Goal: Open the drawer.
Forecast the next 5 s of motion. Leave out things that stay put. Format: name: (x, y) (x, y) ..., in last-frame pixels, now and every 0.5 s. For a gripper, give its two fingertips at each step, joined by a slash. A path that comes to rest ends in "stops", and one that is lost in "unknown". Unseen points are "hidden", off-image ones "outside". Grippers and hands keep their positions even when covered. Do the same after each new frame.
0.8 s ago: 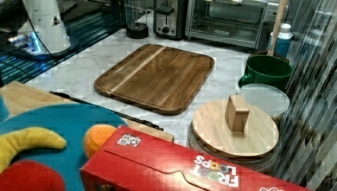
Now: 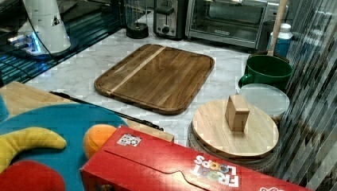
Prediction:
black robot gripper: outside outside outside (140, 55)/(159, 44) (130, 72)/(151, 60) (124, 87)/(147, 76) (122, 101)/(145, 91) (119, 115)/(144, 105) (116, 119)/(141, 110) (109, 118)/(134, 111) (107, 115)/(132, 108)

